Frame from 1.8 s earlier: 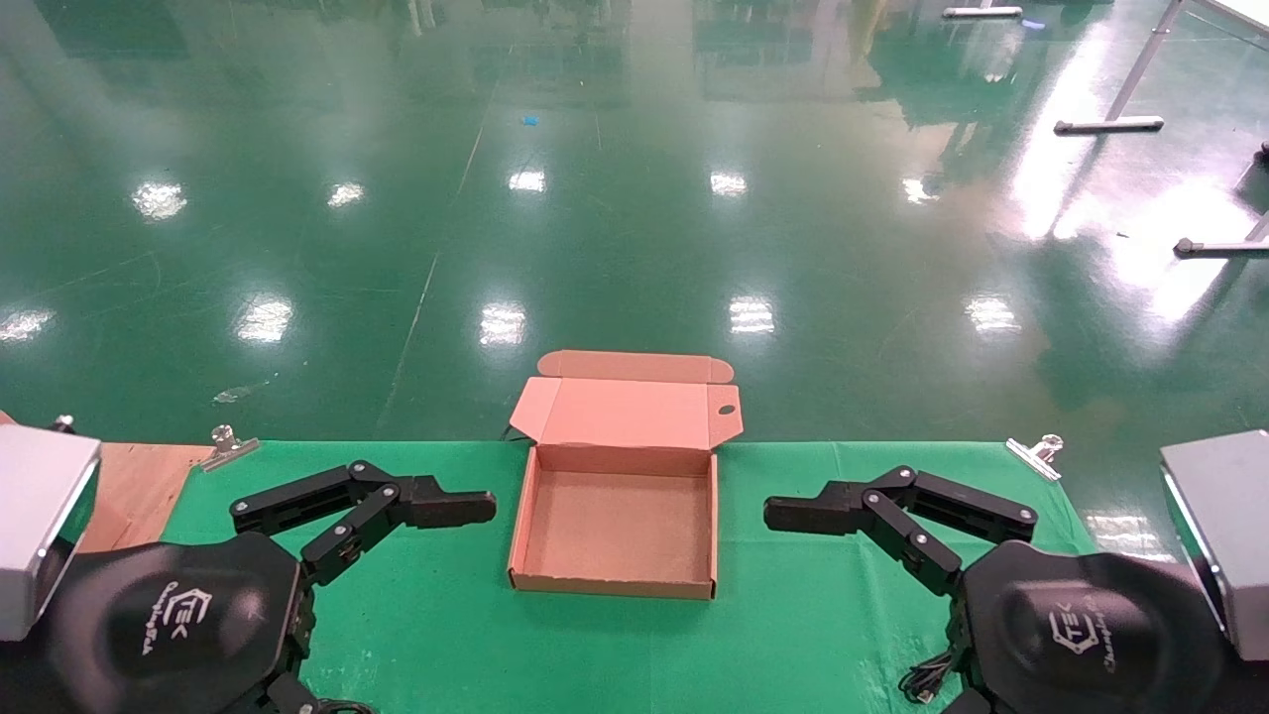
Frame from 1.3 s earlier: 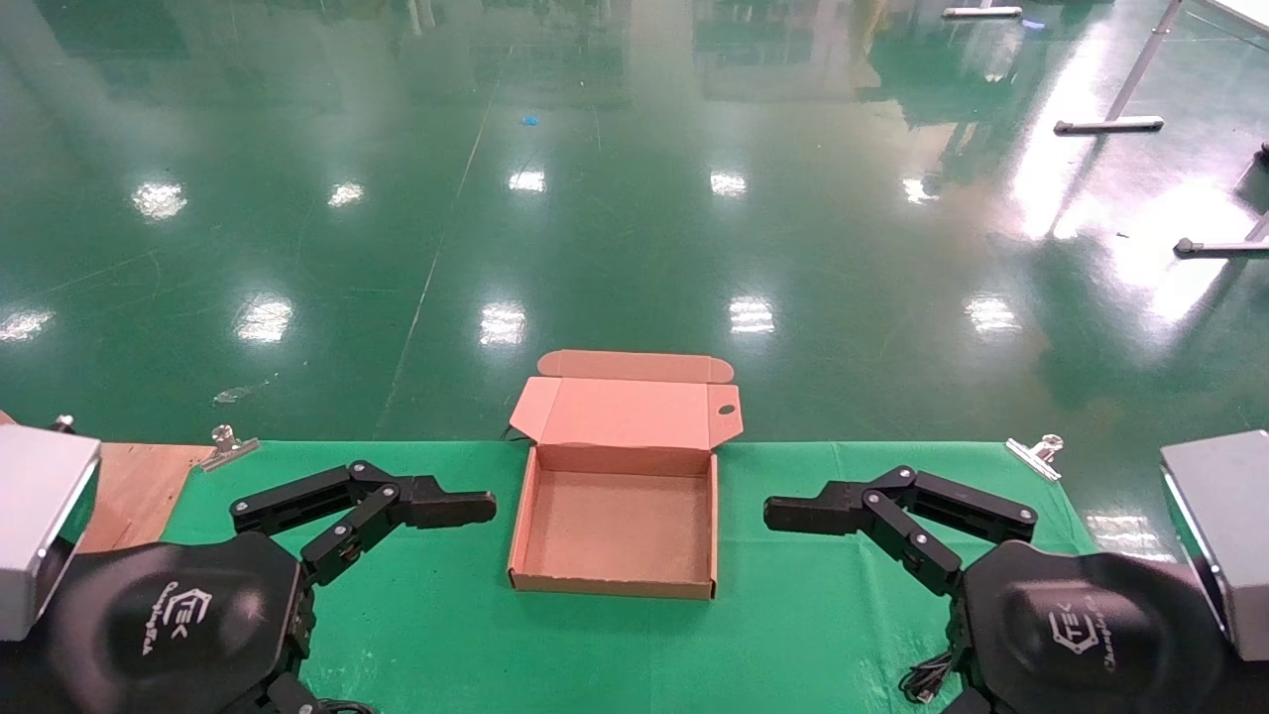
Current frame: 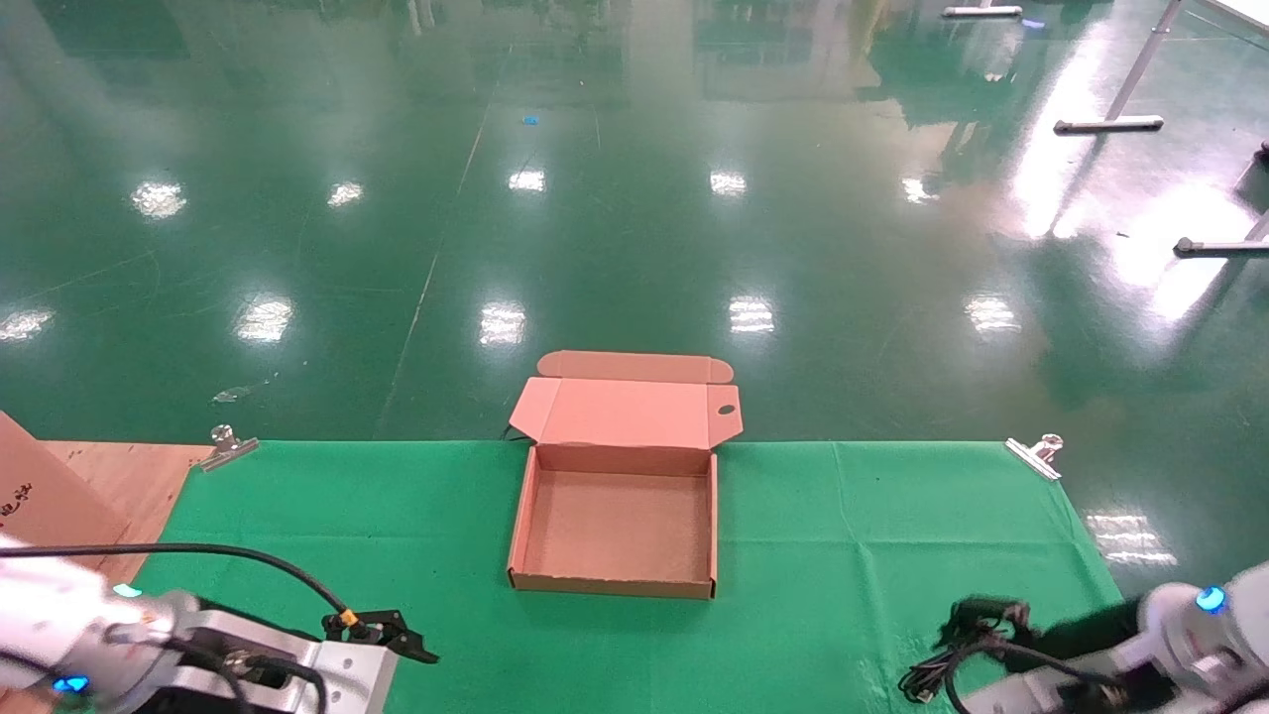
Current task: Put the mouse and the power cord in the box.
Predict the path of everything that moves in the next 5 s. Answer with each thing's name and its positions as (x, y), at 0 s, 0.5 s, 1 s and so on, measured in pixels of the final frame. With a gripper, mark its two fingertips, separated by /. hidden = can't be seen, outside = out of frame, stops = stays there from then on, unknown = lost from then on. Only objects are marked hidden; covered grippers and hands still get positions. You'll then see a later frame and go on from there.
black wired mouse: (1103, 688) (1103, 688) (1103, 688) (1103, 688) (1103, 688) (1103, 688) (1103, 688) (945, 576) (806, 472) (705, 436) (755, 405)
bundled black power cord: hidden hidden (333, 710) (333, 710) (333, 710) (333, 710) (345, 710) (386, 592) (475, 434) (539, 392) (617, 424)
robot's left gripper: outside/(427, 675) outside/(355, 667) outside/(348, 672) outside/(336, 673) outside/(320, 685) outside outside/(305, 707) (332, 609)/(338, 594) (429, 443)/(432, 428) (500, 381)/(503, 367) (578, 388)/(580, 376)
robot's right gripper: outside/(928, 688) outside/(941, 635) (972, 708)/(926, 630) (980, 702)/(933, 626) (975, 698)/(937, 638) (966, 693)/(947, 663) (957, 673)/(952, 665) (921, 556)/(919, 551) (800, 427)/(798, 423) (717, 397)/(715, 393) (765, 360)/(764, 355)

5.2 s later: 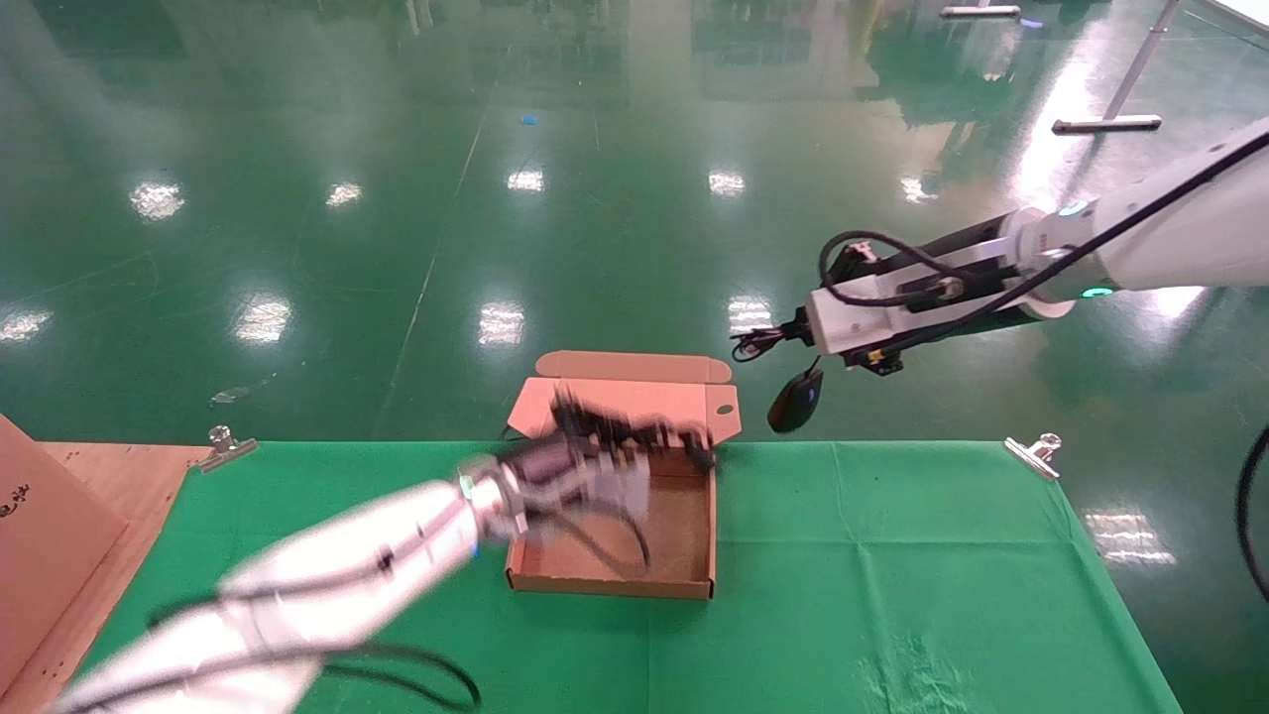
black wired mouse: (789, 391) (778, 409) (770, 439) (701, 454) (622, 491) (590, 523) (597, 535) stops
bundled black power cord: (650, 440) (625, 481) (615, 502) stops
robot's left gripper: (604, 446)/(606, 435) (588, 497)/(590, 487) (584, 502)/(588, 485) (523, 476)/(521, 435) (360, 484)/(339, 419) (328, 495)/(298, 423) (327, 493)/(296, 421) (337, 494)/(305, 421) (397, 491)/(362, 415) (452, 502)/(418, 414) (483, 552)/(458, 438)
robot's right gripper: (785, 353)/(784, 349) (782, 361)/(781, 357) (761, 375)/(760, 371) (700, 393)/(698, 389) (601, 423)/(600, 420) (600, 465)/(598, 462) (626, 477)/(624, 472) (627, 492)/(619, 473) (616, 574)/(613, 516) (610, 619)/(626, 528) (650, 638)/(674, 523)

